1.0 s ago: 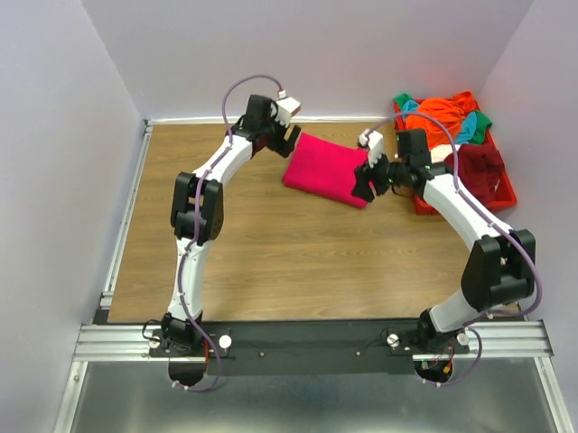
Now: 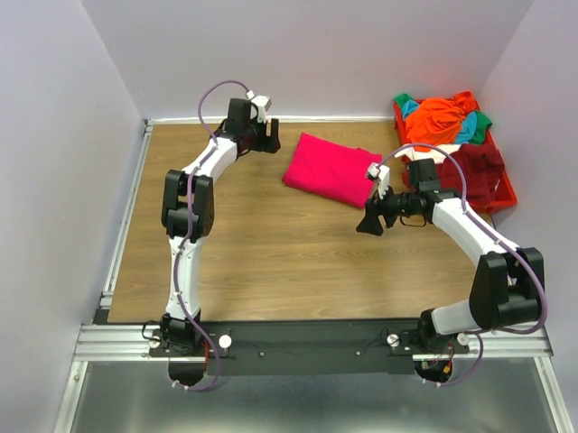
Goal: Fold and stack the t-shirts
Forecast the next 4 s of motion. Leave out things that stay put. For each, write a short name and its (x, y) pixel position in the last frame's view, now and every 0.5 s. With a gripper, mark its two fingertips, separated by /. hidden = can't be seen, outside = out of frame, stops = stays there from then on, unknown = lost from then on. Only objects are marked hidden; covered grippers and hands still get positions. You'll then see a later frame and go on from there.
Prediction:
folded pink t-shirt: (331, 170) (331, 170) (331, 170) (325, 170) (234, 165) (192, 154) stops
robot's left gripper: (259, 143)/(278, 146) (284, 144)/(301, 149) (288, 166)/(300, 170) (288, 169)/(288, 169) (202, 176)/(202, 176) (161, 162)/(161, 162) (138, 149)/(158, 144) (152, 145)/(184, 143) (195, 171)/(227, 183)
robot's right gripper: (357, 228)/(366, 215) (357, 228)/(366, 215) (358, 228)/(366, 215) (359, 227)/(368, 213) (360, 225)/(369, 212) (360, 225)/(369, 212) (361, 225)/(370, 211) (389, 200)/(414, 185) (423, 171)/(456, 178)

